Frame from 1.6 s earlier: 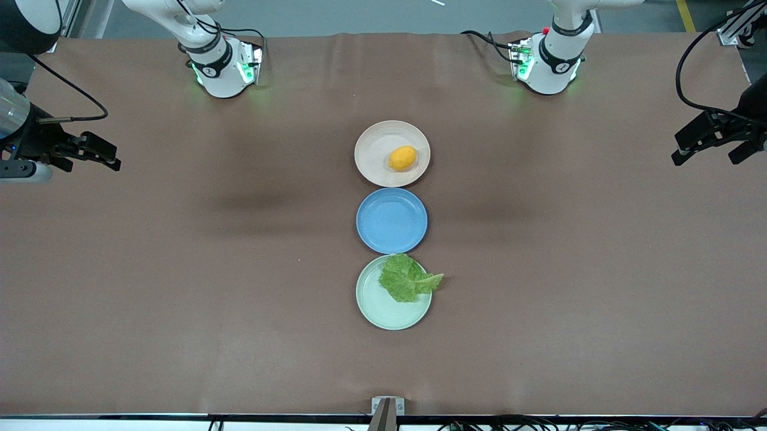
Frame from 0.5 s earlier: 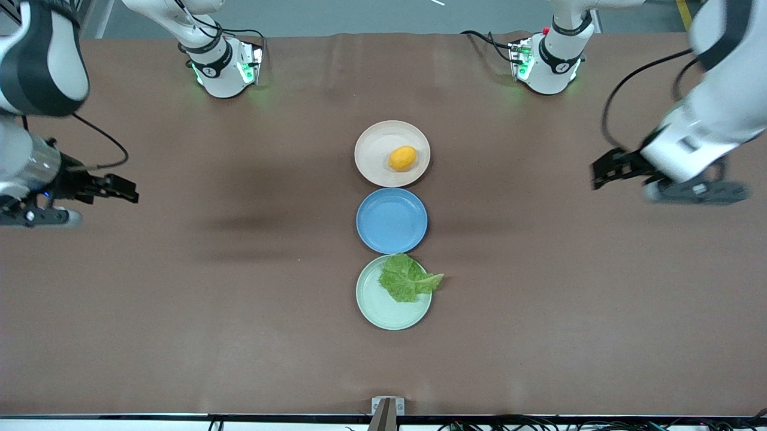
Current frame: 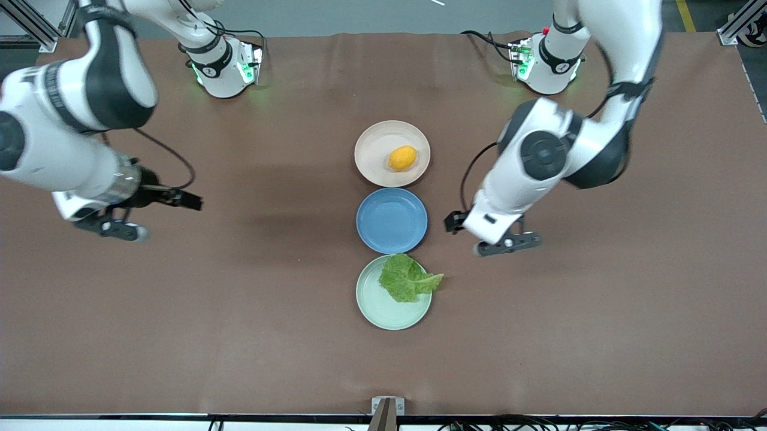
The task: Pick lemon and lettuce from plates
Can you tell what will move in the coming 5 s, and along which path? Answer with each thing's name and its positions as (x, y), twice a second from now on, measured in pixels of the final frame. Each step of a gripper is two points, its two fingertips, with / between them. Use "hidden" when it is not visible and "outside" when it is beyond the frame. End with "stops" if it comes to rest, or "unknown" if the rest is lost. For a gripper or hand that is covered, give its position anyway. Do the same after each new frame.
yellow lemon: (403, 157) (403, 157) (403, 157) (402, 158) (400, 161) (395, 164) (390, 168) (352, 189) (307, 210) (261, 231) (216, 252)
robot's left gripper: (455, 232)/(491, 225) (423, 253)/(448, 232) (423, 253)/(448, 232) (422, 257)/(445, 233) (422, 257)/(445, 233) (423, 258)/(445, 234) (423, 259)/(444, 235) (424, 263)/(443, 236) (424, 264)/(443, 237) (424, 264)/(443, 237) (427, 272)/(440, 242)
robot's right gripper: (166, 197)/(202, 205) (309, 148)/(340, 163) (356, 158)/(382, 172) (377, 162)/(402, 176) (386, 151)/(411, 165) (388, 150)/(411, 163) (388, 160)/(405, 170) (313, 198)/(336, 204) (225, 237)/(249, 238) (200, 249)/(222, 249) (200, 251)/(222, 251)

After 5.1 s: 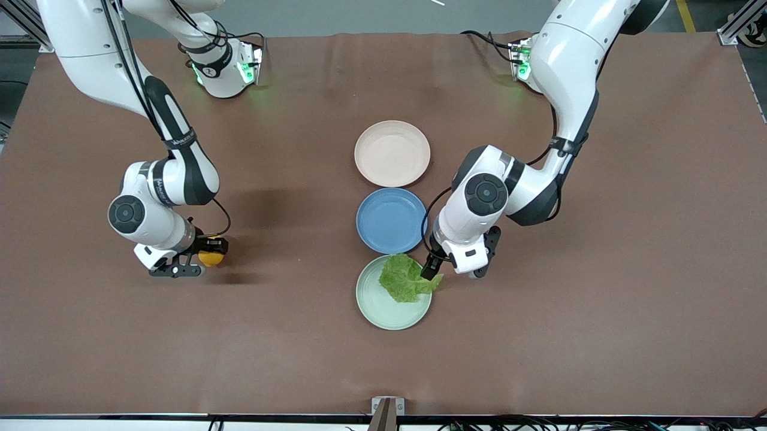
green lettuce leaf: (407, 279) (407, 279) (407, 279) (407, 279) (407, 279) (407, 280) (407, 281) (427, 268) (484, 233) (528, 221) (541, 231)
robot's left gripper: (427, 272)/(440, 242) (424, 293)/(436, 263) (423, 297)/(431, 266) (423, 297)/(423, 265) (429, 293)/(430, 261) (431, 289)/(431, 267) (432, 282)/(432, 278) (436, 281)/(436, 279) (499, 253)/(500, 250) (557, 233)/(560, 231) (553, 254)/(559, 251)
robot's right gripper: (201, 251)/(222, 251) (196, 256)/(218, 255) (194, 258)/(216, 257) (178, 258)/(210, 257) (129, 233)/(167, 233) (90, 220)/(132, 221) (75, 220)/(118, 221) (76, 210)/(119, 212) (75, 187)/(118, 189) (81, 169)/(124, 171) (82, 156)/(125, 158)

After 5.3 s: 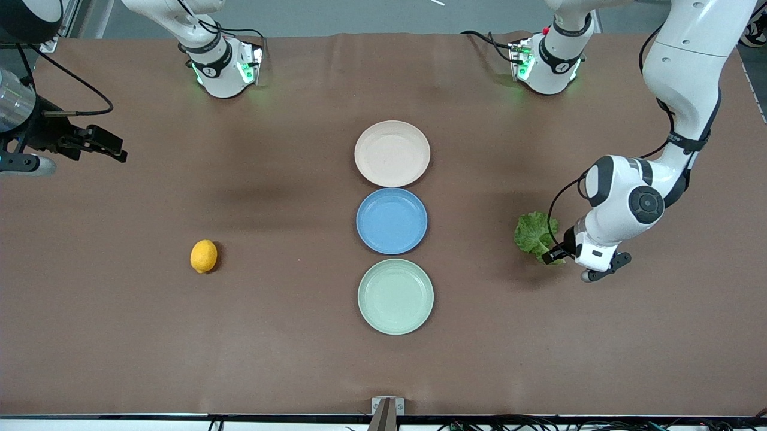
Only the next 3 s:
robot's left gripper: (548, 260)/(562, 252) (551, 261)/(578, 248) (613, 229)/(650, 224) (651, 196)/(696, 192) (674, 177)/(722, 174) stops
robot's right gripper: (81, 156)/(124, 158) (77, 161)/(121, 163) (66, 165)/(111, 165) stops

